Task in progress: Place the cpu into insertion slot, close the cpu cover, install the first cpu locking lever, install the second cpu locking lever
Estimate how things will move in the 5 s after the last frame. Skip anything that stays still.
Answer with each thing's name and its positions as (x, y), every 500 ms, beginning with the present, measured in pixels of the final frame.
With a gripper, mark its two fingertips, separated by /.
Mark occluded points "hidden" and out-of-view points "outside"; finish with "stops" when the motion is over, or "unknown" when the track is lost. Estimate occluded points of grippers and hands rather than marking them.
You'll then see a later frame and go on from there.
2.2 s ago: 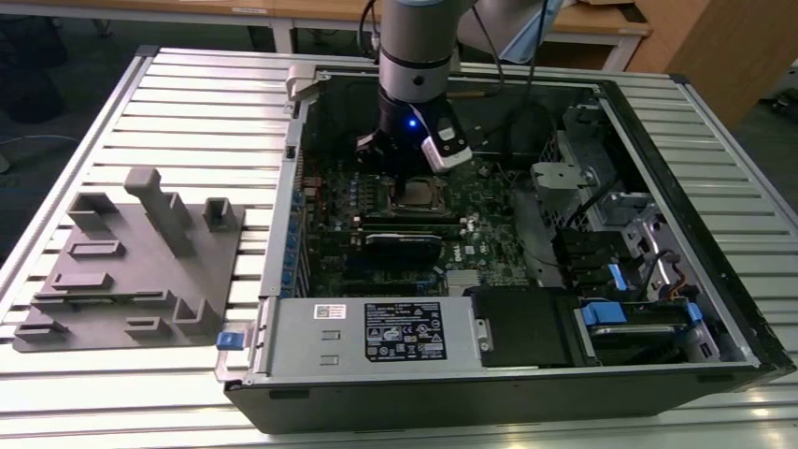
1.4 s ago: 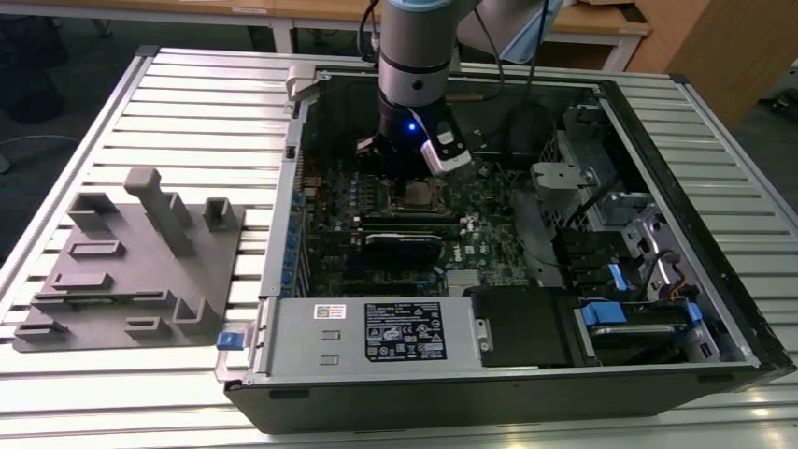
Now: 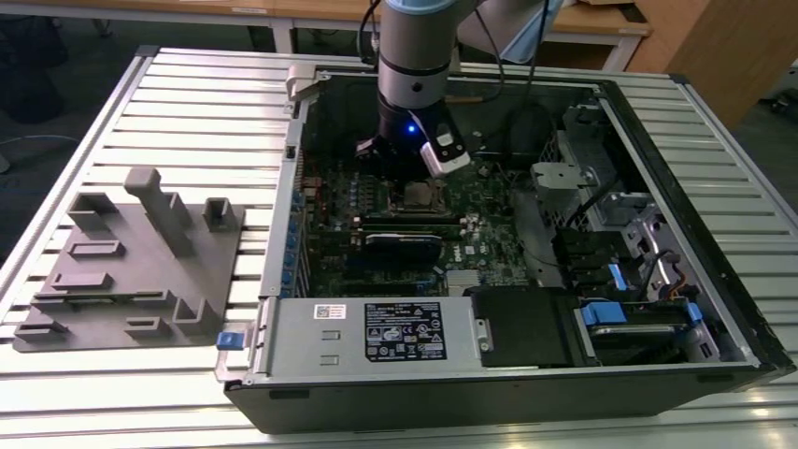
gripper: (399, 195)/(399, 195) (399, 195)/(399, 195) (399, 194)/(399, 194) (400, 191)/(399, 191) (400, 187)/(400, 187) (401, 184)/(400, 184) (400, 185)/(400, 185) (402, 185)/(402, 185) (405, 186)/(404, 186) (413, 186)/(413, 186) (419, 186)/(419, 186)

